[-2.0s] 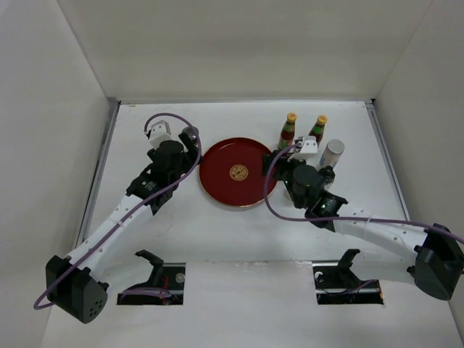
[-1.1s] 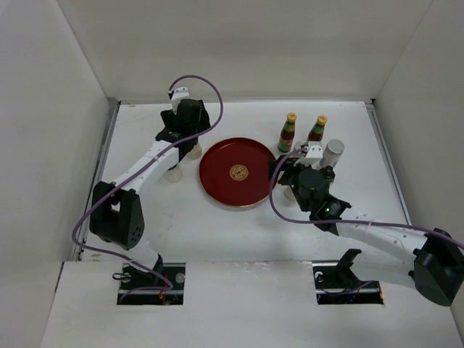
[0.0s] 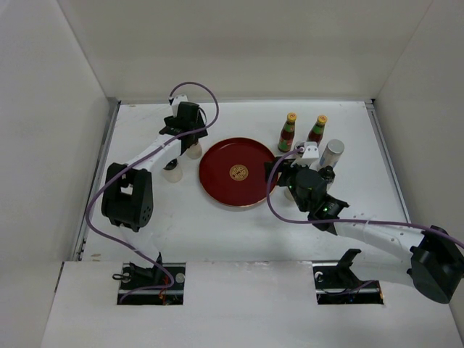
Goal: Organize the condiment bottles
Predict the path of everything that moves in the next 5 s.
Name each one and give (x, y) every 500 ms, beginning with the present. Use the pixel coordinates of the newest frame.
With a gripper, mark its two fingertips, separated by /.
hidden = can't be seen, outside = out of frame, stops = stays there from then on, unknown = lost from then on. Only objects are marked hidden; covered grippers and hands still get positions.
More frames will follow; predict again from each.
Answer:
dark-lidded white salt grinder: (191, 143) (196, 131) (216, 149) stops
robot's left gripper: (182, 137)/(200, 132) (187, 126)/(204, 121) (210, 137)/(227, 134) (211, 142)/(227, 140) (195, 139)/(220, 134) (155, 166)/(176, 156) (157, 166)/(176, 156) (159, 163)/(173, 155) (177, 158)/(193, 153) (197, 173)/(214, 172) (201, 167)/(218, 165)

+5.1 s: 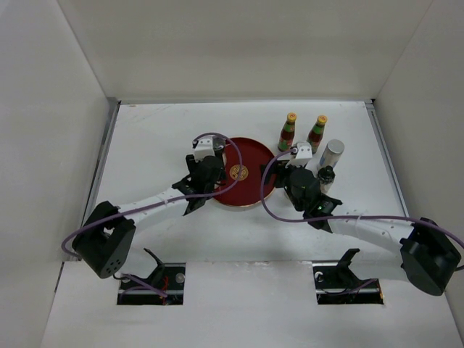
yellow-capped red sauce bottle: (287, 133) (287, 133) (287, 133) (287, 133) (287, 133) (287, 133) (287, 132) (261, 132) (237, 135) (232, 138) (232, 138)
robot's left gripper: (203, 167)/(219, 166) (197, 169)/(222, 166) (190, 176)/(195, 175) (209, 197)/(214, 198) (209, 195)/(215, 196) (210, 196)/(217, 197) (210, 196)/(217, 197) (205, 193)/(213, 193) stops
robot's right gripper: (261, 165)/(281, 163) (260, 164)/(279, 162) (284, 119)/(293, 120) (278, 113)/(298, 114) (288, 112)/(303, 114) (287, 117)/(296, 118) (287, 116)/(296, 116) (258, 115)/(268, 113) (236, 120)/(245, 120) (223, 116)/(242, 115) (306, 99)/(314, 101)

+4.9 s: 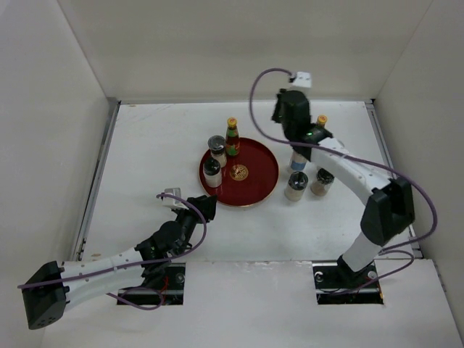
yellow-capped red sauce bottle: (316, 135) (316, 135) (316, 135) (313, 133) (287, 131) (261, 134) (251, 136) stops
silver-lidded blue-label shaker: (299, 157) (299, 157) (299, 157) (299, 157) (299, 157) (299, 157) hidden hidden (299, 157) (298, 151) (270, 148)
robot's right gripper: (278, 104)/(281, 105) (313, 106)/(332, 111) (312, 117)/(327, 120) (313, 118)/(323, 120) (287, 112)/(296, 113) (252, 121)/(261, 120) (242, 117)/(259, 117) (273, 114)/(296, 117) (291, 143)/(316, 146) (295, 146)/(311, 148) (264, 137)/(281, 136)

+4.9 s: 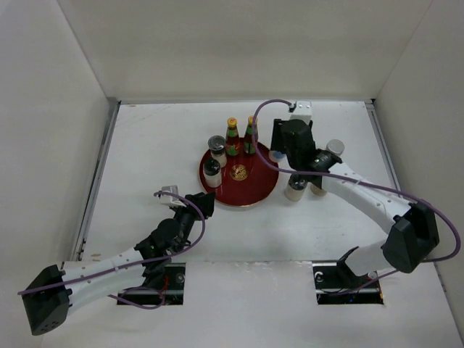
silver-lidded blue-label shaker: (279, 145) (241, 158) (238, 160) stops
silver-lidded blue-label shaker: (331, 156) (331, 156) (331, 156) (331, 156) (331, 156) (317, 149) (279, 150) (266, 149) stops
robot's right gripper: (276, 135)/(293, 135) (235, 148)/(251, 145) (231, 141)/(254, 138) (325, 130)/(349, 139) (326, 142)/(343, 149) (310, 128)/(327, 134) (264, 138)/(280, 139) (253, 134)/(274, 134) (310, 139)/(317, 141) (290, 176)/(313, 178) (289, 180)/(306, 180)

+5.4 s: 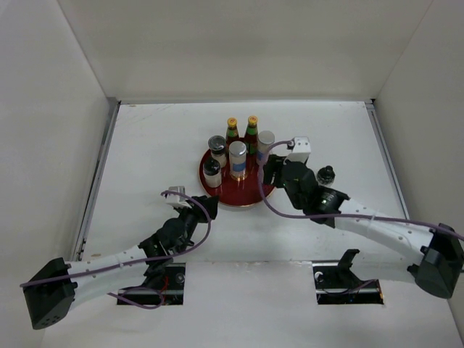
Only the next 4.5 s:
black-capped tan spice bottle: (323, 181) (323, 181) (323, 181) (323, 181) (321, 180) (284, 170) (264, 169) (259, 171) stops
robot's left gripper: (206, 195)/(217, 195) (203, 191)/(213, 191) (202, 191)/(213, 190) (203, 192)/(214, 192) (204, 193)/(215, 193) (200, 193)/(217, 191) (184, 189)/(205, 183) (176, 199)/(198, 189) stops
robot's right gripper: (264, 166)/(282, 165) (226, 181)/(242, 176) (233, 174)/(256, 169) (319, 163)/(344, 173) (317, 171)/(334, 177) (279, 156)/(297, 159) (253, 168)/(270, 166) (254, 154)/(279, 154) (309, 156)/(331, 166) (309, 159)/(330, 170)

